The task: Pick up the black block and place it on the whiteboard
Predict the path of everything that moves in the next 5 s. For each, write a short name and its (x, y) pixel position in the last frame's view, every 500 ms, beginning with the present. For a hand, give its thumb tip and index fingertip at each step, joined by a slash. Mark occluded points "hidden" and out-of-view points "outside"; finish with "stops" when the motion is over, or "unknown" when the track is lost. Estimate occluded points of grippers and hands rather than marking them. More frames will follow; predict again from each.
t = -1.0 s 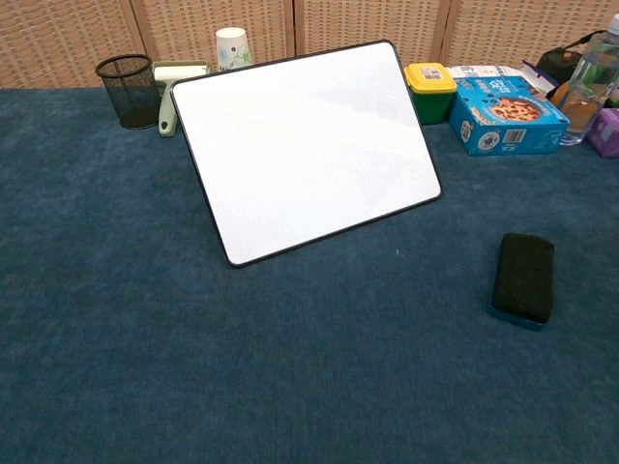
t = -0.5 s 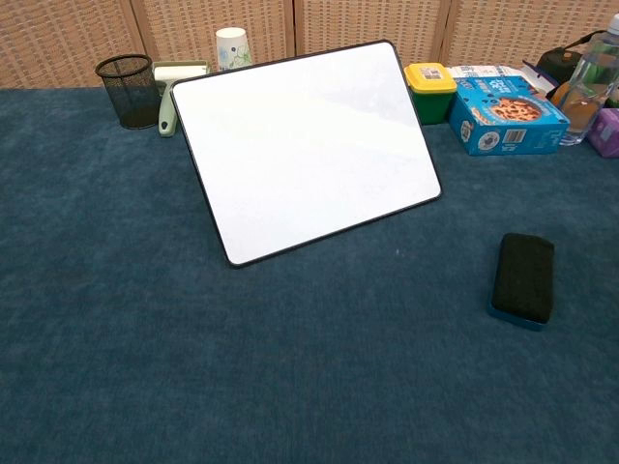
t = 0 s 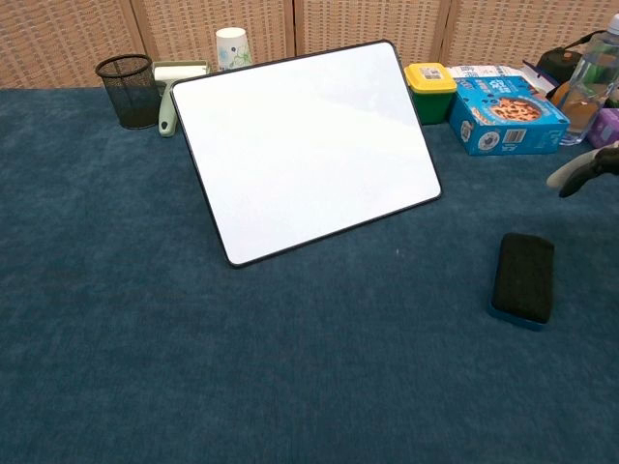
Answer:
black block with blue base: (522, 280) (522, 280) (522, 280) (524, 268) (505, 195) (437, 126) (394, 113) (377, 113) (371, 120) (368, 126) (368, 125)
silver five-fingered robot hand: (617, 266)/(563, 194) (594, 305)/(504, 246) (570, 323)/(483, 272) (540, 300)/(492, 262) (509, 224)/(476, 182) (431, 151)/(416, 103) (385, 139)/(374, 94) (365, 139)/(356, 94) (355, 145)/(350, 100) (351, 151)/(342, 88) (358, 146)/(343, 46)

